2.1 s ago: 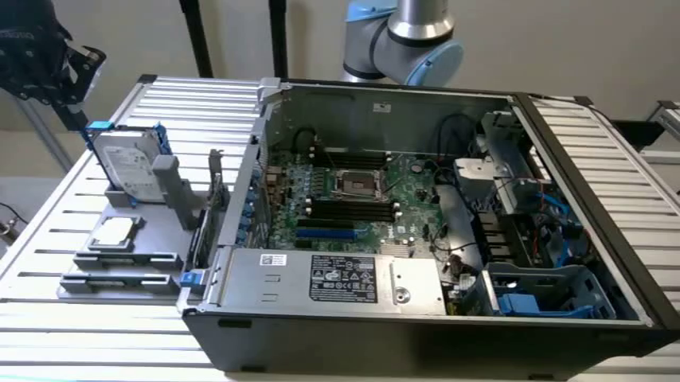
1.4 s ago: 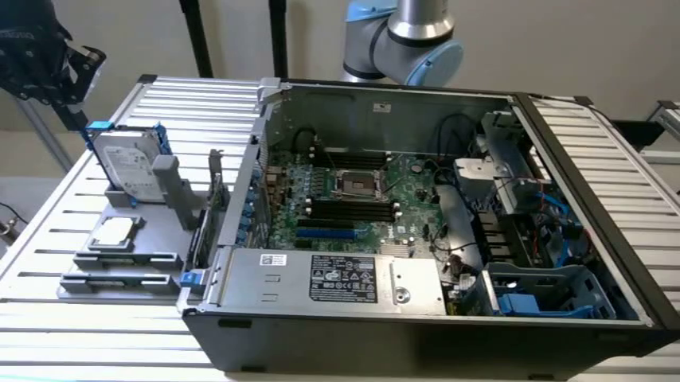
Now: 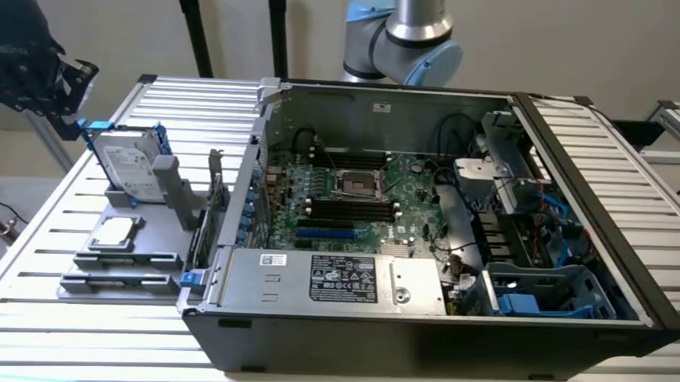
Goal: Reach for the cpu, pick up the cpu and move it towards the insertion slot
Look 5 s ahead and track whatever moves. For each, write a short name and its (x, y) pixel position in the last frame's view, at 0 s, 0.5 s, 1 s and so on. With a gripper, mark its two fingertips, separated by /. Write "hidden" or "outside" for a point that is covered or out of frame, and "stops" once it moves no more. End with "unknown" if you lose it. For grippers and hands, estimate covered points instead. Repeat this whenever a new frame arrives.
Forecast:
gripper: (73, 138)/(72, 138) (69, 143)/(69, 143) (71, 149)/(70, 149) (77, 154)/(71, 154) (88, 159)/(64, 159) (97, 164)/(58, 163) (102, 168)/(59, 167) (104, 173)/(62, 172) (107, 178)/(66, 177) (109, 183)/(69, 182) (111, 189)/(71, 188)

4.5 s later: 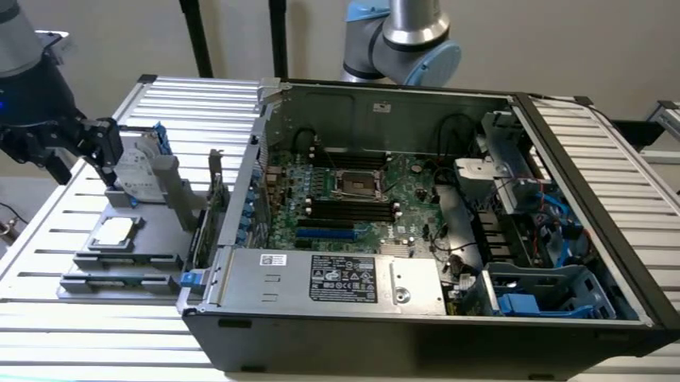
gripper: (109, 183)/(69, 182) (111, 189)/(71, 188) (113, 195)/(73, 194) (114, 202)/(74, 201) (115, 208)/(76, 207) (118, 212)/(79, 212) (123, 216)/(84, 216) (125, 220)/(87, 219) (128, 224)/(90, 223) stops

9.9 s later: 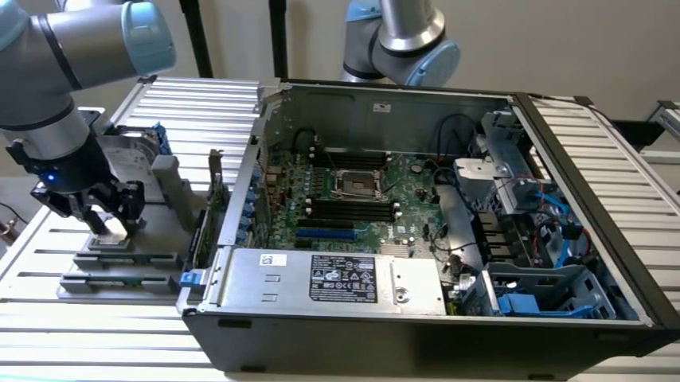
silver square CPU: (114, 231) (113, 231) (110, 226) (105, 220) (100, 209) (95, 199) (95, 188) (100, 177) (107, 166) (118, 152) (131, 142)
gripper: (130, 231)/(101, 231) (129, 230)/(101, 230) (127, 226)/(97, 226) (121, 218)/(91, 217) (115, 208)/(84, 207) (111, 198)/(79, 197) (113, 187)/(80, 186) (120, 176)/(85, 175) (129, 164)/(93, 162) (140, 150)/(103, 149) (155, 142)/(117, 140)

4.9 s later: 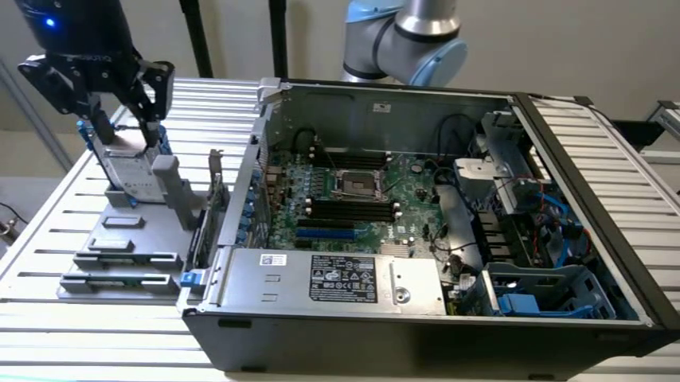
silver square CPU: (127, 142) (145, 139) (164, 136) (184, 133) (203, 131) (223, 128) (243, 128) (262, 128) (282, 128) (296, 127) (310, 126)
gripper: (151, 143)/(113, 141) (169, 138)/(131, 137) (188, 134)/(149, 133) (207, 131)/(168, 129) (226, 129)/(188, 127) (245, 128)/(207, 127) (264, 128)/(226, 127) (284, 129)/(246, 128) (302, 130)/(265, 129) (321, 134)/(284, 133) (338, 138)/(303, 137)

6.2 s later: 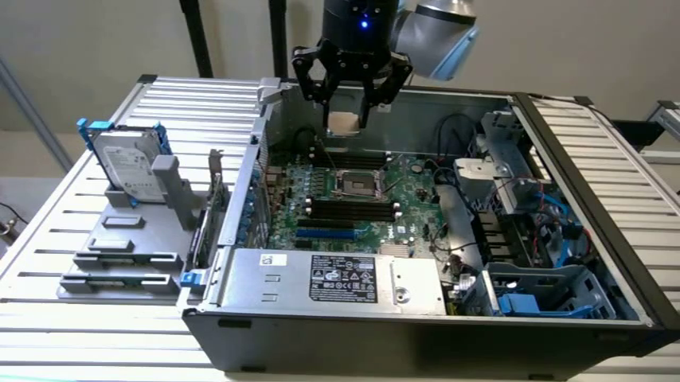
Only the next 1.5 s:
silver square CPU: (343, 124) (352, 120) (361, 117) (365, 116)
gripper: (360, 124)/(327, 123) (369, 120)/(338, 119) (377, 118)/(346, 117) (381, 117)/(349, 116)

